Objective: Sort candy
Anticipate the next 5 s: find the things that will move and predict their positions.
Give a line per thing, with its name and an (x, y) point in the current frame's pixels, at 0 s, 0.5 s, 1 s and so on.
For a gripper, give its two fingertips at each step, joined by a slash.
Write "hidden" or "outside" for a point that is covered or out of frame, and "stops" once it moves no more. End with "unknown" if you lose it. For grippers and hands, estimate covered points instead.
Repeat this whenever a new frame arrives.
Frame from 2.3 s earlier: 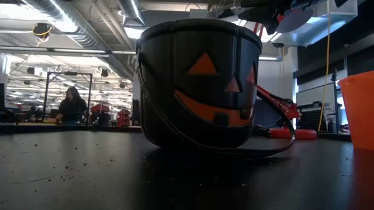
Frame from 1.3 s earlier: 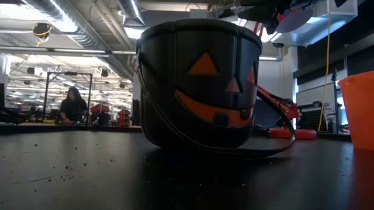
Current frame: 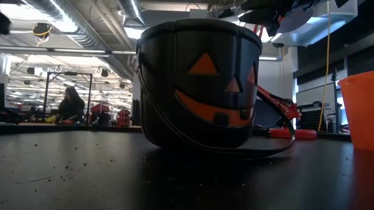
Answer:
clear bag of orange candy: hidden hidden hidden hidden (53, 10) hidden hidden (228, 8) (222, 8) (216, 9) (216, 8)
left gripper: outside outside outside outside (51, 1)/(44, 8) outside outside (218, 12)/(210, 15) stops
right gripper: (240, 7)/(238, 19) (239, 8)/(237, 20) (238, 10)/(237, 21) (236, 15)/(235, 24) (234, 7)/(233, 20) outside outside (250, 8)/(252, 17) (228, 9)/(235, 20) (213, 15)/(222, 24) (215, 17)/(222, 23)

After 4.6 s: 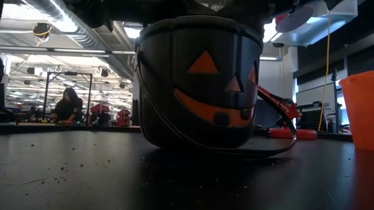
clear bag of orange candy: (215, 9) (216, 8) (231, 5) (299, 3) hidden hidden hidden hidden hidden hidden hidden
left gripper: (217, 13)/(210, 17) (218, 14)/(210, 18) (214, 15)/(205, 19) (203, 18)/(194, 11) (198, 19)/(189, 5) (195, 14)/(183, 4) (191, 7)/(175, 2) outside outside outside outside
right gripper: (212, 16)/(221, 25) (216, 17)/(222, 23) (233, 9)/(237, 13) outside outside outside outside outside outside outside outside

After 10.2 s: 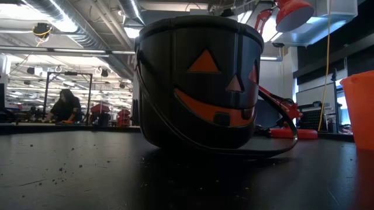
green wrapped candy: hidden hidden (358, 25) hidden hidden (316, 12) (251, 2) (234, 8) (230, 13) hidden hidden
left gripper: outside outside outside outside (159, 15)/(152, 17) (157, 30)/(151, 34) stops
right gripper: outside outside (358, 12)/(362, 17) outside outside (317, 15)/(319, 19) (257, 3)/(259, 6) (242, 1)/(244, 11) (241, 13)/(245, 21) (263, 21)/(265, 26) (303, 18)/(306, 21)

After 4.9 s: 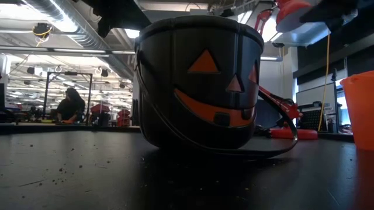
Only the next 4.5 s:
right gripper: (299, 19)/(302, 22) (317, 17)/(321, 20) (316, 0)/(320, 2) (305, 2)/(308, 6) (301, 8)/(304, 11) (300, 10)/(302, 14) stops

